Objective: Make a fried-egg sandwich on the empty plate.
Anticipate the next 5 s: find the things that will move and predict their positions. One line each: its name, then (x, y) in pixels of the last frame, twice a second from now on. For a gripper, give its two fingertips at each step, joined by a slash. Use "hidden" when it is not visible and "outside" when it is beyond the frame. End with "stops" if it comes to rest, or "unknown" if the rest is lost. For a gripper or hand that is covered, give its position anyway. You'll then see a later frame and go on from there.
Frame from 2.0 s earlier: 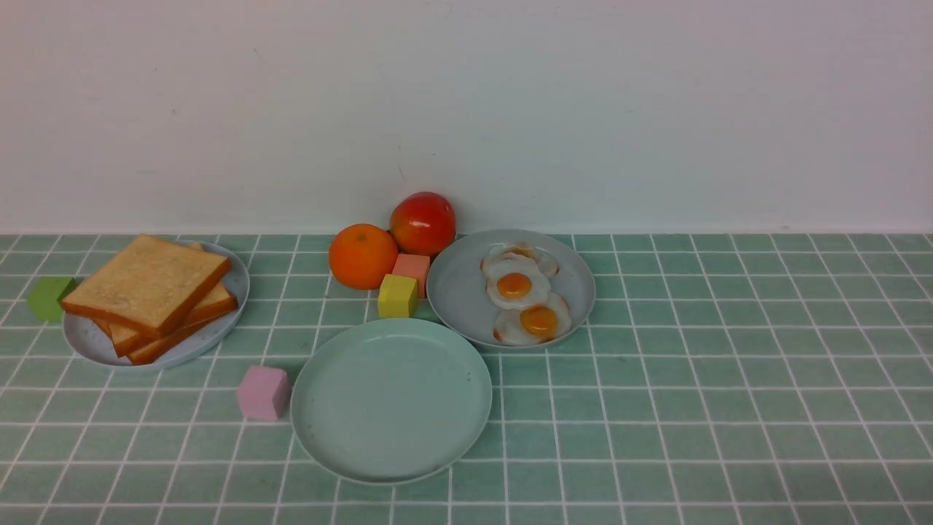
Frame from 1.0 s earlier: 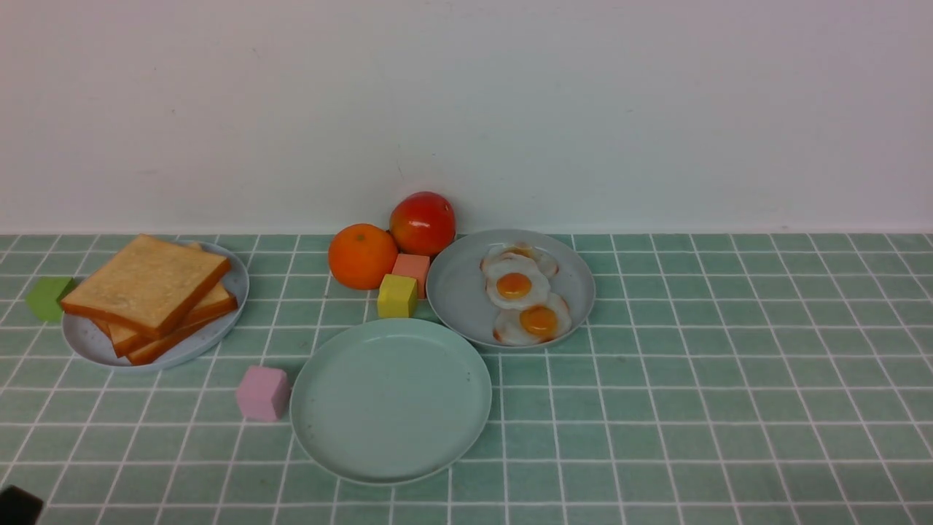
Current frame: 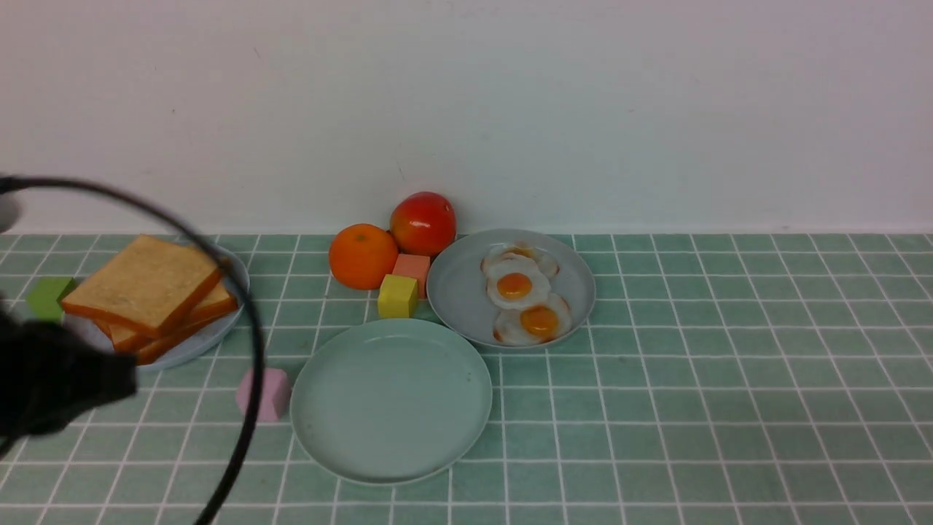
toast slice: (147, 284) (147, 284) (147, 284) (146, 286) (138, 287) (213, 292) (323, 360) (397, 405) stops
robot's left gripper: (121, 377)/(121, 377) (165, 293)/(165, 293) (154, 249)/(198, 267) (171, 283)/(214, 303) (185, 290)/(188, 292) (306, 309)/(309, 311) (424, 412)/(426, 415) (413, 371)/(447, 407) (257, 291)/(257, 292) (71, 418)/(71, 418) (97, 414)/(97, 414)
robot's right gripper: outside outside outside (928, 450)/(930, 447) (918, 443)/(920, 440) (917, 434)/(920, 431) (911, 455)/(915, 450) (883, 460)/(914, 428) (690, 342)/(717, 336) (560, 278)/(587, 280) (535, 270)/(564, 278)

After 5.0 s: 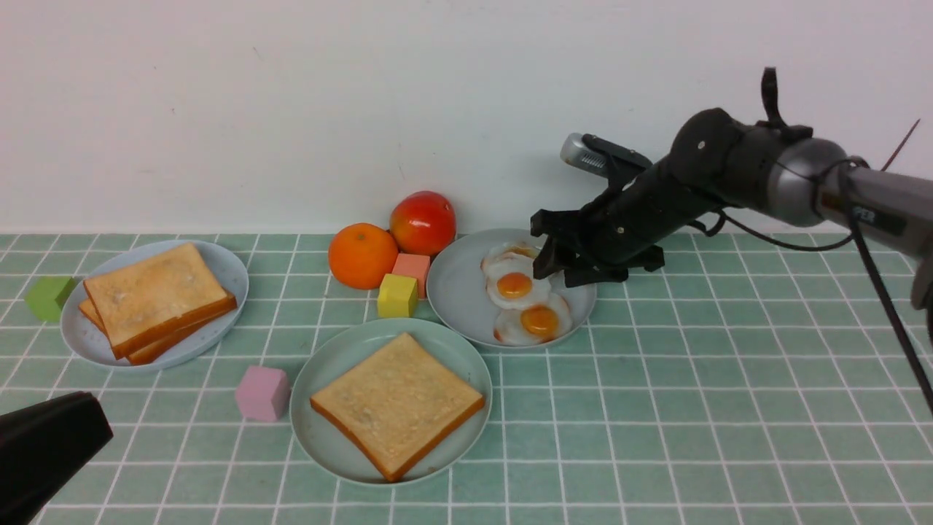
fried egg: (516, 283) (516, 283) (516, 283) (508, 282) (503, 276) (513, 235) (386, 373) (389, 381) (403, 391) (411, 397) (411, 397)
robot's left gripper: (97, 414)/(97, 414) (97, 414)/(97, 414) (97, 414)/(97, 414) (97, 414)/(97, 414) (97, 414)/(97, 414) (82, 431)/(83, 432) (43, 460)/(46, 461) (43, 459)/(46, 460) (46, 461)/(52, 463) (240, 430)/(240, 430) (186, 302)/(186, 302)
robot's right gripper: (535, 270)/(564, 278) (530, 275)/(558, 284) (527, 270)/(555, 280) (521, 274)/(547, 284) (523, 274)/(532, 278) (528, 203)/(532, 204) (403, 336)/(407, 337) (403, 350)/(410, 353) (460, 351)/(498, 358) (726, 308)/(727, 308) outside

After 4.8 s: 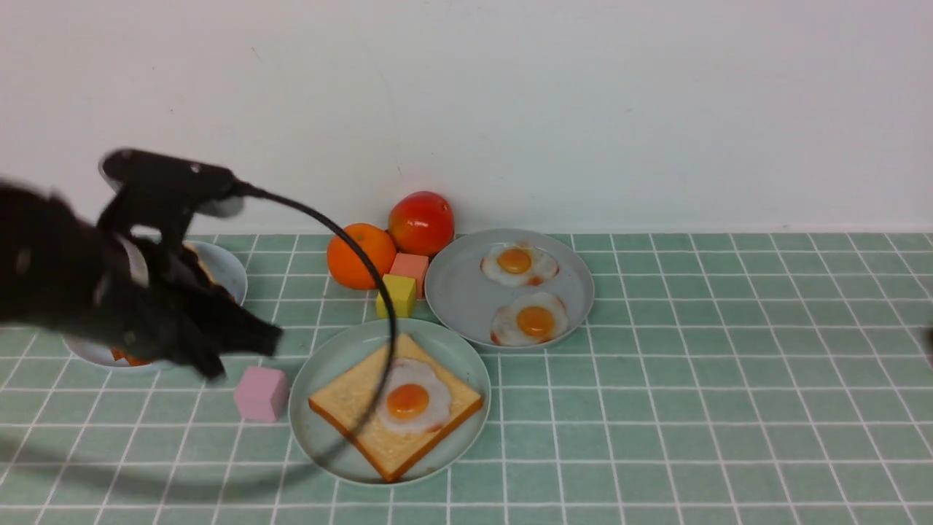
toast slice: (159, 299) (159, 299) (156, 295) (148, 284) (213, 302) (399, 379) (399, 398) stops
robot's left gripper: (225, 335)/(225, 335) (141, 288)/(146, 292) (140, 309)/(164, 340) (143, 319)/(148, 324) (230, 259)/(237, 263) (410, 390)/(416, 397) (413, 419)/(419, 425) (406, 407)/(439, 440) (391, 296)/(391, 296) (129, 486)/(129, 486) outside

